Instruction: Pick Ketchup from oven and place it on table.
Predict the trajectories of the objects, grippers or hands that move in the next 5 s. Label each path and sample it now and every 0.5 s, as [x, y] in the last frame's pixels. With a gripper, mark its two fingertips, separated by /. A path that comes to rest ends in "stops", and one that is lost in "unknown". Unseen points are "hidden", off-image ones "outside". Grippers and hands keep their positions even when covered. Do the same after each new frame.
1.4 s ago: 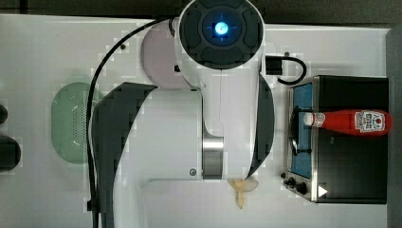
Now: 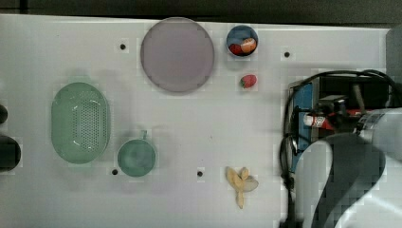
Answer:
red ketchup bottle: [351, 122] [351, 122] [351, 122] [351, 121] [351, 122] [352, 126] [347, 90] hidden [193, 125] [206, 137] hidden
gripper: [337, 154]/[323, 115] [369, 155]/[363, 119] [375, 143]/[377, 109] [360, 136]/[361, 106] [359, 132]/[360, 110] [359, 141]/[356, 117] [357, 101]/[350, 67] [250, 84]/[231, 58] [206, 122]/[189, 106] [220, 141]/[208, 127] [229, 139]/[212, 119]

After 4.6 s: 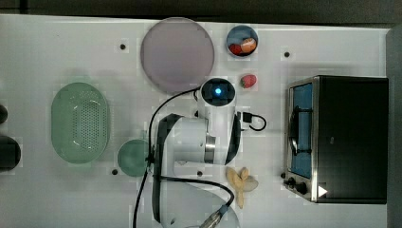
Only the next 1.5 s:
red ketchup bottle: [208, 139] hidden [216, 138] [216, 138]
gripper: [222, 142]/[209, 127] [229, 138]/[213, 118] [219, 132]/[200, 111] [251, 86]/[214, 45]

